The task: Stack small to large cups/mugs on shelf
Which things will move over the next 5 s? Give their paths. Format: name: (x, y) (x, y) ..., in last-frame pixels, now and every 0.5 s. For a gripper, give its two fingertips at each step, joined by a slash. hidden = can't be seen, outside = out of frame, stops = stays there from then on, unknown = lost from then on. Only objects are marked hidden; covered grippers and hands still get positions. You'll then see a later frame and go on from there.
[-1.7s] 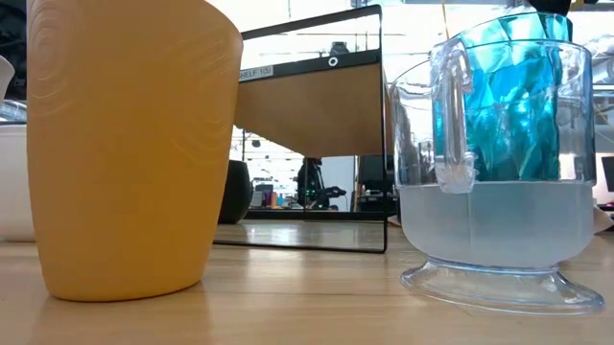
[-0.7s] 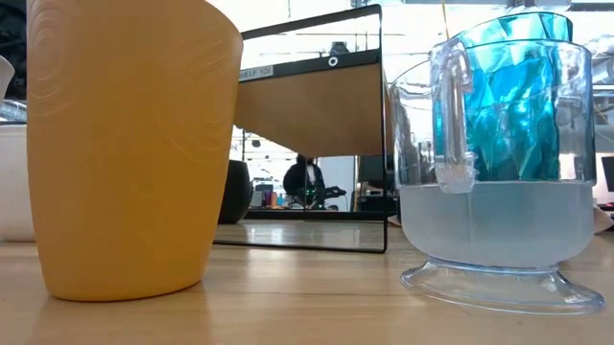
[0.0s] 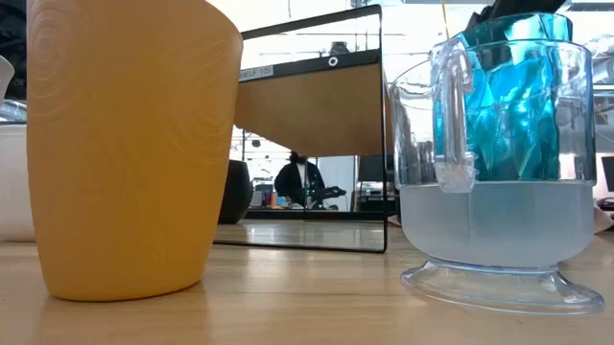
translucent blue cup: (503, 134) (514, 132) (526, 130) (519, 111) (490, 58) (458, 19) (412, 17) (366, 16) (335, 25) (330, 48) (329, 72)
right gripper: (485, 70)/(520, 55) (487, 79)/(523, 64) (490, 88)/(526, 73) (490, 82)/(522, 68) (487, 65)/(514, 53) outside outside outside (339, 21)/(353, 29) (334, 40)/(347, 53) (336, 55)/(349, 68)

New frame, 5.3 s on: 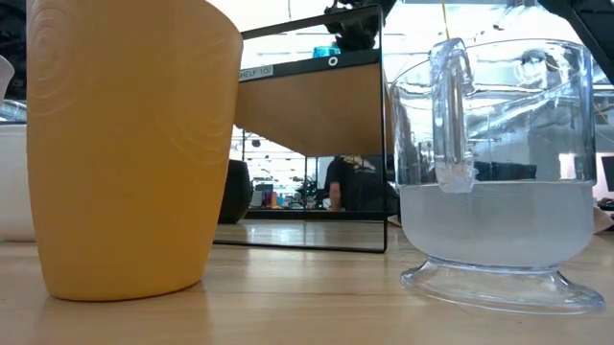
right gripper: (336, 67)/(350, 75) (336, 71)/(351, 77) (336, 70)/(351, 76) (334, 70)/(350, 76) (335, 70)/(350, 76) (336, 71)/(352, 77) (337, 73)/(352, 78) (337, 73)/(352, 79) (337, 70)/(357, 76) (338, 67)/(364, 74) (338, 37)/(364, 42)

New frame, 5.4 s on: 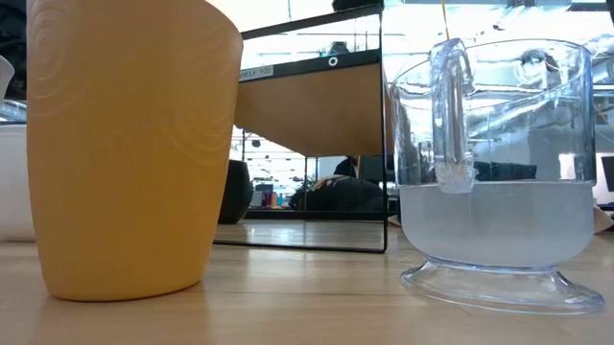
right gripper: (338, 12)/(365, 16) outside (468, 41)/(480, 33) (472, 57)/(483, 49) (474, 67)/(485, 59) stops
left gripper: (96, 103)/(120, 98) (96, 103)/(120, 98) (96, 103)/(120, 98) (96, 103)/(120, 98) (96, 103)/(120, 98) (96, 103)/(120, 98) (113, 125)/(137, 120) (139, 149)/(163, 144) (144, 156)/(168, 151) (144, 158)/(171, 153) (150, 165)/(178, 161)

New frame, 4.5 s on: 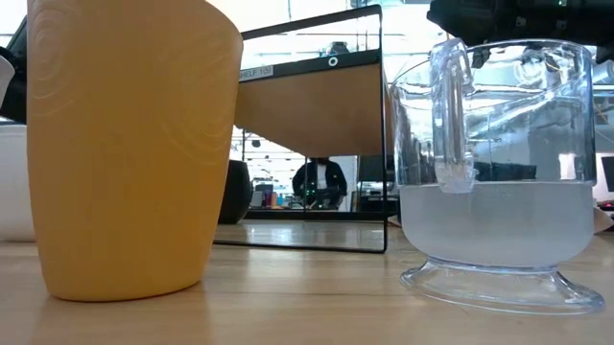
left gripper: (144, 158)/(171, 153) (150, 165)/(178, 161) (163, 174)/(190, 171) (174, 180)/(200, 178) (180, 182)/(203, 180) (185, 183)/(203, 181) (188, 183)/(201, 181) (191, 183)/(200, 181) (188, 177)/(197, 175) (159, 148)/(168, 146) (160, 113)/(169, 111)

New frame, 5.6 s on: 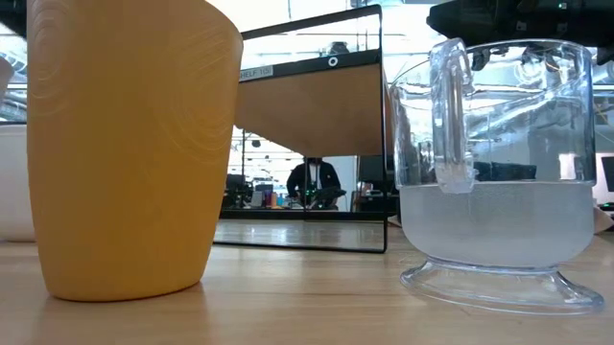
dark rounded mug: hidden (224, 48) (223, 0) (224, 0) (252, 19) (272, 16) (275, 23) (287, 40) (292, 46) (293, 49) (300, 62)
left gripper: (161, 72)/(170, 70) (192, 41)/(201, 39) (189, 0)/(198, 0) (190, 0)/(199, 0) (220, 20)/(229, 18) (241, 18)/(250, 16) (244, 24)/(253, 22) (258, 40)/(267, 38) (264, 45)/(272, 44) (266, 49)/(274, 47) (274, 59)/(283, 58)

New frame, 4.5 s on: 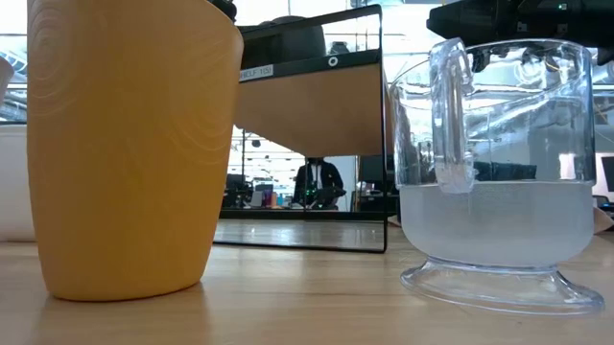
dark rounded mug: (293, 49) (300, 62) (302, 80) stops
left gripper: (266, 49)/(274, 47) (274, 59)/(283, 58) (277, 76)/(286, 74) (278, 76)/(286, 74) (278, 76)/(287, 75) (279, 77)/(287, 75) (279, 79)/(288, 77) (279, 79)/(288, 77) (276, 80)/(291, 78) (271, 81)/(292, 80) (269, 81)/(291, 80)

